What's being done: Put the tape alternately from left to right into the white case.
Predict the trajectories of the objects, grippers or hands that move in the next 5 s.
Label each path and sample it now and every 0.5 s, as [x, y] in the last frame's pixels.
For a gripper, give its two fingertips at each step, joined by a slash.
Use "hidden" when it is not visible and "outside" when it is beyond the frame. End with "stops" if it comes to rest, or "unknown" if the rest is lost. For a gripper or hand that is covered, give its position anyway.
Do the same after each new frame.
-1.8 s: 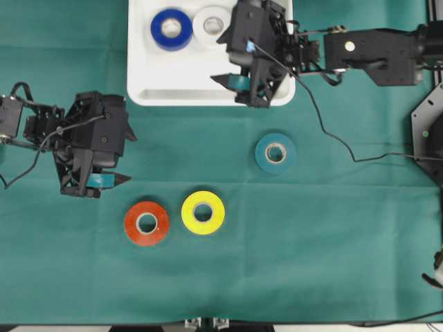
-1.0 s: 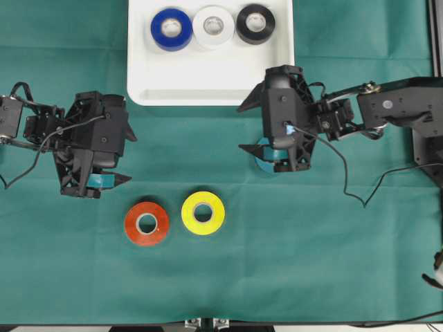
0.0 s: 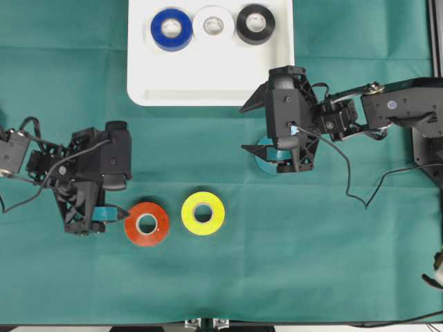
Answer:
red tape roll: [147, 223] [147, 223] [147, 223] [146, 223] [145, 223] [145, 223] [154, 188] [164, 151] [175, 117] [194, 92] [210, 71]
robot's left gripper: [130, 175]/[127, 216] [141, 185]/[141, 225] [144, 187]/[144, 226] [145, 188]/[146, 226] [146, 205]/[146, 210] [145, 207]/[145, 210] [143, 202]/[143, 205] [150, 169]/[150, 172] [173, 98]/[173, 101] [199, 63]/[200, 67] [211, 58]/[212, 61]

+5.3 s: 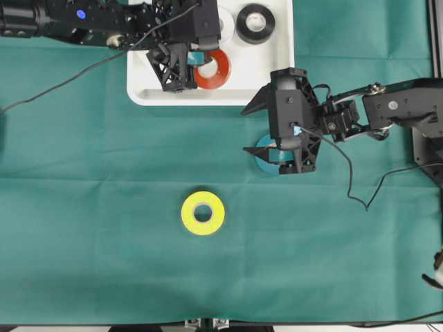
robot's left gripper: [211, 55]/[211, 58] [214, 51]/[214, 54] [214, 27]/[218, 71] [210, 36]/[213, 80] [195, 67]/[194, 112] [178, 102]/[174, 147] [164, 120]/[161, 165] [157, 122]/[155, 166] stops
robot's right gripper: [245, 152]/[246, 111] [247, 152]/[247, 111] [247, 152]/[247, 112] [247, 152]/[247, 112] [247, 152]/[247, 112] [247, 152]/[247, 112] [247, 152]/[247, 112] [250, 153]/[251, 113] [269, 154]/[272, 116] [277, 155]/[283, 118] [276, 160]/[281, 124]

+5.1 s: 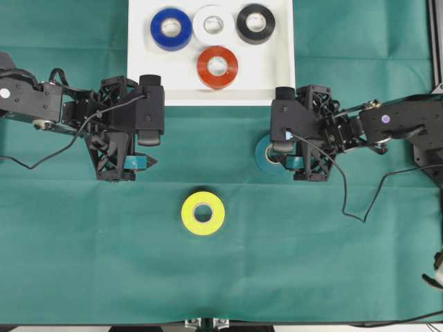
teal tape roll: [275, 154] [275, 154] [277, 154] [257, 145] [230, 114] [200, 77] [187, 64] [185, 64] [183, 65] [181, 64] [166, 66]
robot's left gripper: [157, 122]/[155, 166] [157, 122]/[155, 166] [157, 125]/[154, 169] [157, 127]/[153, 171] [156, 136]/[151, 181] [156, 141]/[150, 185] stops
robot's right gripper: [276, 160]/[282, 124] [274, 160]/[281, 125] [274, 148]/[276, 137] [258, 145]/[260, 132] [227, 102]/[229, 89] [197, 68]/[200, 56] [184, 52]/[188, 40] [180, 54]/[183, 43] [182, 57]/[186, 46] [179, 60]/[187, 39] [177, 65]/[188, 34]

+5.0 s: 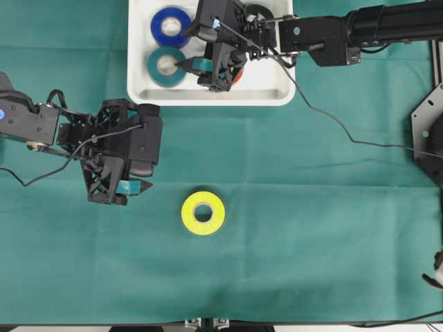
robot's left gripper: [156, 144]/[149, 189] [156, 144]/[149, 189] [156, 144]/[149, 189] [156, 144]/[149, 189] [158, 145]/[152, 189] [173, 155]/[177, 197] [185, 171]/[190, 213] [195, 179]/[202, 220] [194, 179]/[203, 219] [199, 186]/[204, 210] [200, 196]/[201, 199]
robot's right gripper: [177, 65]/[188, 34] [185, 78]/[193, 45] [201, 112]/[205, 76] [222, 147]/[221, 110] [238, 160]/[235, 124] [240, 160]/[238, 124] [244, 161]/[242, 125] [246, 161]/[244, 126] [249, 162]/[246, 127] stops

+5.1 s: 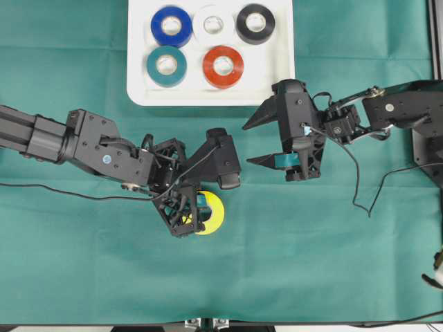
yellow tape roll: [203, 213] [198, 209] [190, 191] [193, 146] [199, 114] [205, 82] [214, 56] [236, 58] [258, 59] stops
robot's left gripper: [200, 196]/[201, 199] [196, 193]/[196, 196] [189, 180]/[190, 184] [192, 127]/[192, 130] [189, 69]/[190, 72] [190, 47]/[190, 50] [214, 42]/[215, 45] [251, 41]/[252, 44] [257, 47]/[257, 50] [255, 33]/[260, 65] [238, 29]/[245, 77]

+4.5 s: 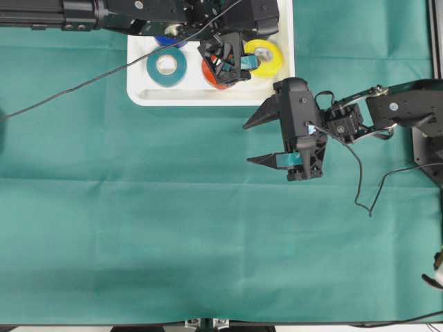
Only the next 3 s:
robot's left gripper: [255, 33]/[260, 65] [238, 29]/[245, 77] [203, 57]/[206, 107] [174, 93]/[170, 142] [162, 108]/[158, 158] [162, 108]/[158, 157] [149, 104]/[144, 155]
robot's right gripper: [251, 162]/[248, 126] [251, 162]/[248, 126] [251, 162]/[248, 126] [251, 162]/[248, 126] [250, 162]/[248, 126] [250, 161]/[248, 126] [264, 156]/[261, 118]

